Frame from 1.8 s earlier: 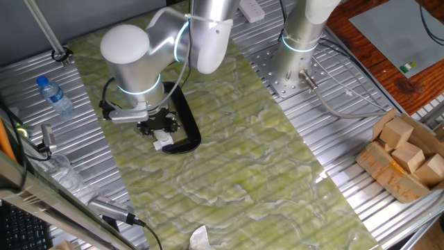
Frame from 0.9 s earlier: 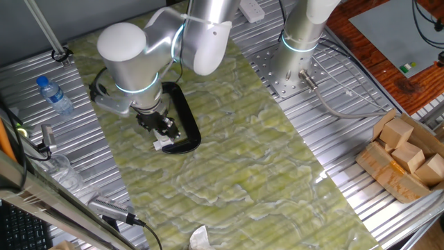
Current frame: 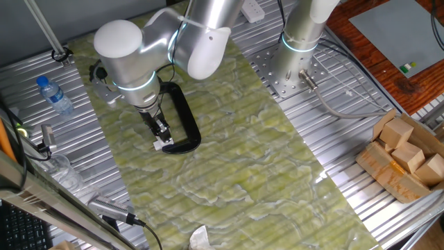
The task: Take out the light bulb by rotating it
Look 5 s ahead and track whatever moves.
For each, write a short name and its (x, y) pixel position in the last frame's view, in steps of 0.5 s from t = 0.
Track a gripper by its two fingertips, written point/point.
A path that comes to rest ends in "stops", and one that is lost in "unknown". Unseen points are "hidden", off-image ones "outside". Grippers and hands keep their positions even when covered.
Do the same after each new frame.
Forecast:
left gripper: (156, 128)/(166, 142) (157, 128)/(165, 142) (159, 129)/(164, 142) (160, 130)/(164, 141) (159, 130)/(165, 141) (156, 131)/(168, 140) (155, 133)/(169, 137) (154, 134)/(169, 134) stops

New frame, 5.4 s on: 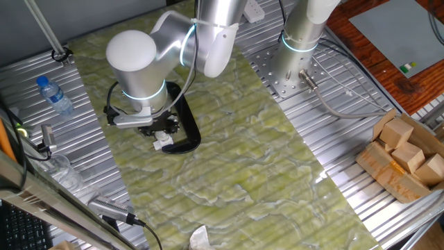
small red-orange block: hidden hidden hidden hidden (439, 57) (432, 56) (428, 56) (425, 59) (423, 61) (420, 62) (415, 62)
left gripper: (153, 135)/(169, 133) (151, 136)/(171, 132) (150, 134)/(172, 134) (151, 130)/(172, 138) (154, 128)/(170, 142) (156, 128)/(169, 143) (157, 128)/(169, 144) (158, 129)/(167, 142) (158, 130)/(167, 141) (157, 131)/(168, 138) (155, 132)/(168, 135)
right gripper: outside outside outside outside (439, 54)/(443, 59) (432, 53)/(436, 58) (427, 53)/(432, 59) (424, 56)/(428, 62) (422, 59)/(426, 64) (419, 59)/(423, 65) (415, 60)/(419, 65)

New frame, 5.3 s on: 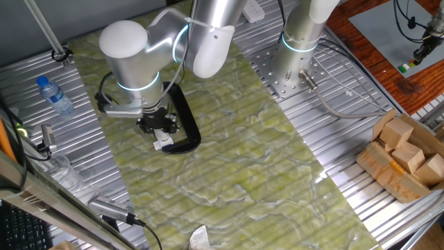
small red-orange block: (413, 62) (410, 60) (408, 59) (407, 58) stops
right gripper: (413, 60)/(417, 65) (410, 57)/(414, 63) (408, 56)/(412, 62) (407, 55)/(412, 60) (407, 54)/(411, 59) (407, 53)/(410, 58) (406, 52)/(410, 57) stops

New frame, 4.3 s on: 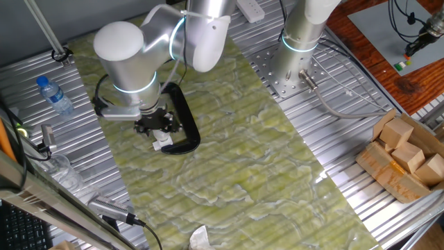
left gripper: (148, 134)/(171, 132) (151, 130)/(170, 137) (154, 127)/(169, 142) (155, 128)/(169, 143) (155, 128)/(168, 142) (157, 130)/(167, 141) (156, 130)/(167, 139) (154, 131)/(168, 138) (153, 133)/(168, 135) (152, 135)/(167, 132) (152, 135)/(167, 130)

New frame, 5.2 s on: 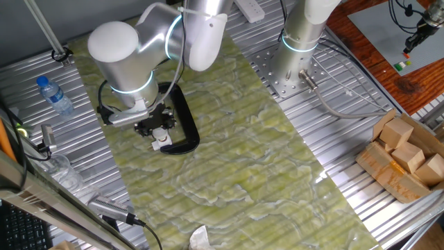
left gripper: (151, 135)/(166, 129) (150, 132)/(166, 129) (150, 126)/(166, 130) (153, 123)/(166, 132) (156, 123)/(167, 133) (157, 123)/(168, 133) (154, 123)/(167, 132) (154, 124)/(167, 133) (154, 126)/(167, 135) stops

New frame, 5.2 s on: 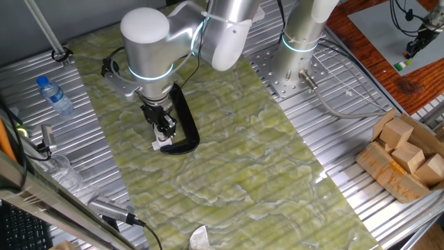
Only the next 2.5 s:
small red-orange block: (406, 56) (406, 55) (406, 52) (413, 49) (415, 51) (413, 53)
left gripper: (155, 128)/(169, 137) (156, 129)/(169, 138) (156, 129)/(169, 138) (153, 127)/(171, 139) (153, 124)/(171, 136) (153, 119)/(168, 132)
right gripper: (405, 53)/(409, 59) (404, 53)/(409, 58) (405, 50)/(409, 56) (412, 47)/(416, 53) (414, 48)/(419, 54) (413, 51)/(417, 56)

